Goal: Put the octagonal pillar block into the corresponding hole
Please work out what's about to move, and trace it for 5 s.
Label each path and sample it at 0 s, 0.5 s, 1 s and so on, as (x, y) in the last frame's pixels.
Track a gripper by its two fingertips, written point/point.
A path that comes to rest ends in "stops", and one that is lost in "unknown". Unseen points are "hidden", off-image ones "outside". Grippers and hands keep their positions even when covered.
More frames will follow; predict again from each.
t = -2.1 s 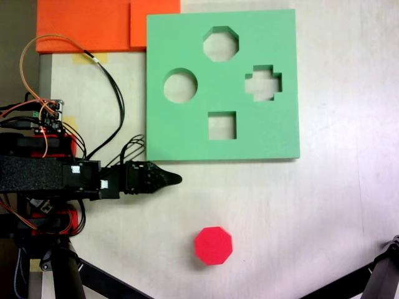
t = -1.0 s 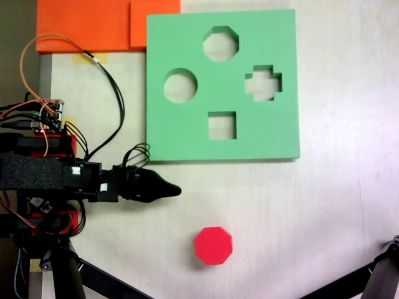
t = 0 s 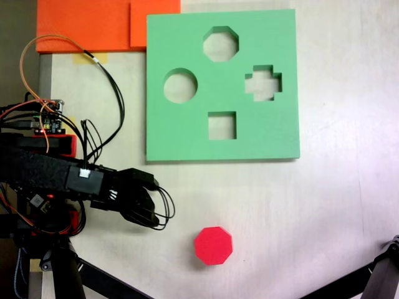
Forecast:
red octagonal pillar block: (213, 245) (213, 245) (213, 245) (213, 245) (213, 245) (213, 244) (215, 239) (216, 233) (214, 186) (213, 110) (216, 65)
black robot gripper: (152, 192)/(156, 224) (150, 194)/(150, 241) (181, 201)/(183, 250) (204, 215)/(202, 264) (216, 225)/(213, 275) (215, 227)/(211, 277) (214, 221)/(210, 265) (212, 215)/(208, 254) (206, 167)/(204, 207) (203, 92)/(202, 130) (204, 49)/(204, 85)

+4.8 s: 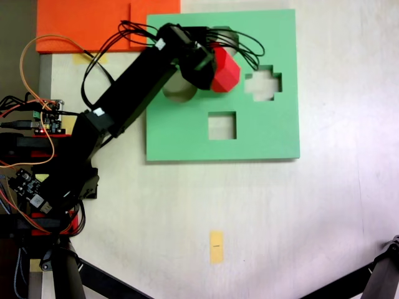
red octagonal pillar block: (219, 69) (211, 59) (219, 45) (219, 39) stops
black robot gripper: (207, 53)/(208, 89) (199, 43)/(199, 78) (208, 30)/(206, 66) (208, 26)/(207, 61) (209, 26)/(209, 62) (210, 26)/(209, 69) (203, 29)/(205, 82) (183, 94)/(191, 143) (198, 167)/(203, 178) (187, 183)/(188, 183) (181, 183)/(182, 183)

